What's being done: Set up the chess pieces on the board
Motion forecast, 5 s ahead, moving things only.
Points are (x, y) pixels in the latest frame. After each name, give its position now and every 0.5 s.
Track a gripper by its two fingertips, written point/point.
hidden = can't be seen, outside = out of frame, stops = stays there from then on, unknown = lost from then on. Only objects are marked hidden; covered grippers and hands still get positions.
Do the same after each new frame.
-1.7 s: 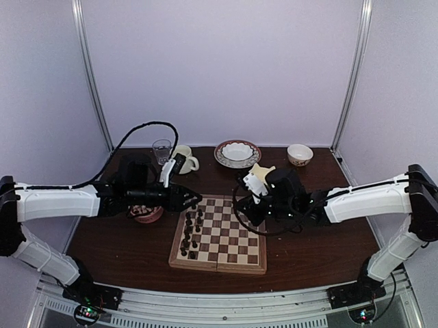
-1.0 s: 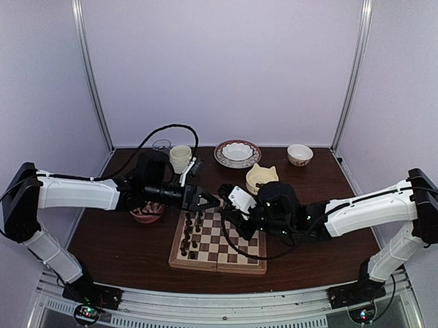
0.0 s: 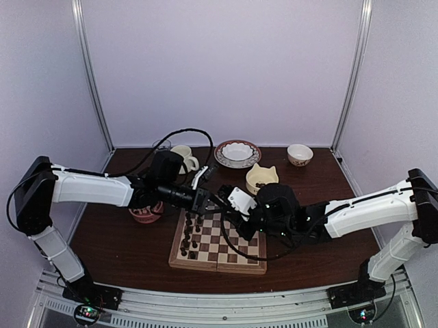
dark chess piece: hidden hidden hidden (229, 207) (229, 206) (229, 207) (229, 206) (222, 202) (234, 215) hidden hidden
robot's left gripper: (225, 210)/(227, 210) (224, 212)/(226, 212) (223, 208)/(225, 208) (224, 201)/(225, 201) (225, 200)/(225, 200) (226, 203)/(226, 202) (226, 202)/(226, 202) (208, 193)/(213, 193) (173, 179)/(186, 182) (174, 183)/(186, 186) (174, 184)/(186, 188)
robot's right gripper: (223, 215)/(227, 209) (222, 215)/(233, 200) (222, 216)/(232, 200) (226, 218)/(235, 201) (229, 213)/(234, 203) (228, 215)/(233, 205) (230, 211)/(231, 208) (227, 209)/(229, 206) (239, 217)/(241, 214) (257, 234)/(259, 231) (261, 247)/(262, 244)

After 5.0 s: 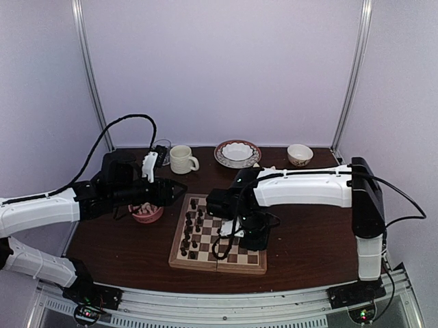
dark chess piece: hidden (255, 250) (255, 250) (255, 250) (255, 250) (255, 250) (255, 250) (255, 250) (255, 250) (255, 250) (230, 225)
robot's left gripper: (174, 184)/(186, 188) (174, 185)/(186, 188) (175, 186)/(187, 189) (185, 190)/(197, 194) (211, 202)/(222, 213) (239, 226)/(247, 241) (253, 236)/(259, 249) (258, 242)/(261, 250) (255, 245)/(258, 252) (256, 246)/(257, 249) (245, 231)/(247, 233)
robot's right gripper: (261, 247)/(262, 245) (258, 251)/(260, 241) (245, 233)/(250, 219) (256, 204)/(269, 193) (274, 190)/(292, 185) (274, 189)/(292, 185) (281, 185)/(299, 182) (287, 180)/(305, 178) stops

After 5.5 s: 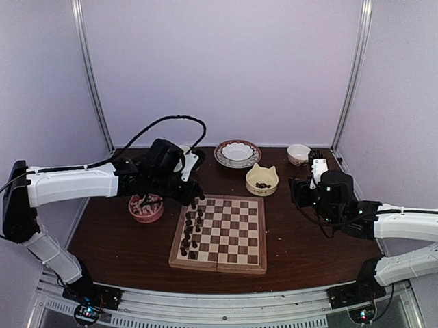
dark chess piece: (201, 196) (189, 196) (187, 202) (188, 206) (190, 210) (192, 214) stops
robot's left gripper: (199, 191)/(202, 193) (184, 193)/(186, 194) (184, 198)/(186, 199) (187, 205)/(189, 206) (189, 206)/(191, 207) stops

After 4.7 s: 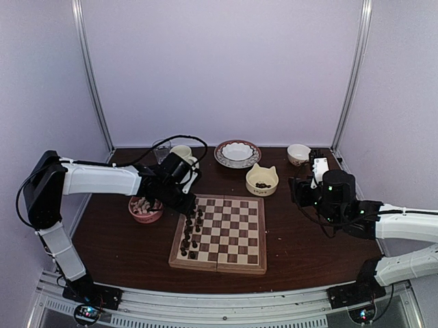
cream cat-shaped bowl: (262, 180) (262, 180) (262, 180) (262, 180) (262, 180) (262, 180) (262, 180) (260, 178) (268, 181) (281, 181) (288, 207)
dark chess pawn: (263, 186) (263, 186) (263, 186) (263, 186) (263, 186) (263, 186) (263, 186) (258, 181) (263, 182) (274, 184) (281, 211)
dark chess pawn: (268, 186) (268, 186) (268, 186) (268, 186) (268, 186) (268, 186) (268, 186) (263, 183) (267, 186) (277, 189) (283, 214)
dark chess pawn: (259, 185) (259, 185) (259, 185) (259, 185) (259, 185) (259, 185) (259, 185) (254, 181) (258, 182) (270, 183) (277, 210)
robot's left gripper: (190, 205)/(193, 207) (189, 207)/(193, 208) (189, 206)/(193, 208) (173, 187)/(180, 190) (162, 184)/(171, 187) (161, 188)/(175, 193) (160, 187)/(174, 192) (158, 186)/(173, 191) (159, 187)/(173, 192) (161, 187)/(175, 193) (163, 188)/(176, 193)
robot's right gripper: (290, 179)/(307, 178) (290, 179)/(307, 178) (290, 179)/(307, 178) (284, 183)/(302, 181) (278, 186)/(293, 183) (275, 170)/(290, 171) (270, 170)/(282, 169) (271, 172)/(274, 171) (282, 176)/(283, 175) (294, 167)/(295, 167) (306, 207)/(307, 207)

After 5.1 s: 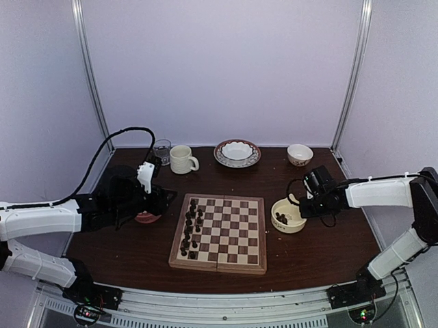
dark chess pawn: (282, 217) (281, 216) (281, 216) (281, 216) hidden (285, 210) (278, 207) (253, 216) (233, 224) (226, 223) (224, 218)
dark chess pawn: (284, 221) (283, 219) (283, 219) (283, 219) (286, 220) (291, 214) (285, 211) (261, 221) (243, 229) (237, 229) (234, 225)
robot's left gripper: (163, 188)/(176, 193) (163, 187)/(177, 192) (163, 187)/(176, 192) (163, 187)/(176, 192) (163, 187)/(176, 192) (163, 186)/(176, 191) (170, 187)/(182, 193) (204, 206)/(210, 215) (216, 212)/(217, 226) (218, 210)/(217, 229) (219, 217)/(218, 230)
robot's right gripper: (305, 209)/(306, 209) (301, 193)/(310, 192) (284, 205)/(291, 203) (281, 213)/(287, 211) (280, 214)/(284, 213) (282, 201)/(285, 200) (277, 196)/(280, 195) (254, 205)/(255, 204) (229, 219)/(230, 217) (222, 212)/(223, 211) (221, 210)/(222, 208)

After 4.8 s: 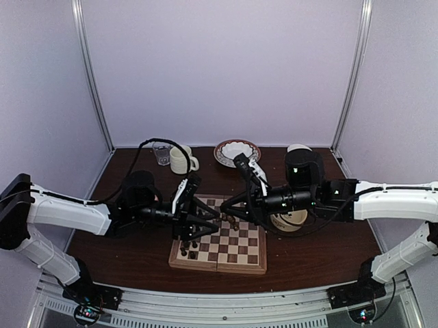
dark chess pawn: (224, 218) (224, 217) (223, 217) (223, 217) (223, 218) (223, 218) (227, 204) hidden hidden hidden hidden
dark chess pawn: (234, 225) (233, 224) (232, 225) (232, 224) (232, 224) (232, 224) (252, 209) (276, 202) (284, 203) (292, 199) (292, 199)
robot's left gripper: (219, 216)/(218, 230) (220, 219)/(218, 230) (220, 220)/(218, 230) (220, 219)/(218, 228) (219, 220)/(218, 226) (219, 221)/(219, 223) (223, 206)/(224, 208) (215, 221)/(216, 223) (203, 226)/(204, 228) (198, 233)/(200, 235) (200, 237)/(202, 241)
robot's right gripper: (221, 209)/(222, 208) (220, 209)/(221, 207) (219, 210)/(220, 208) (219, 209)/(220, 207) (219, 209)/(220, 207) (219, 209)/(220, 207) (237, 197)/(238, 196) (271, 179)/(274, 179) (278, 185)/(280, 184) (287, 180)/(290, 180) (287, 180)/(289, 180)

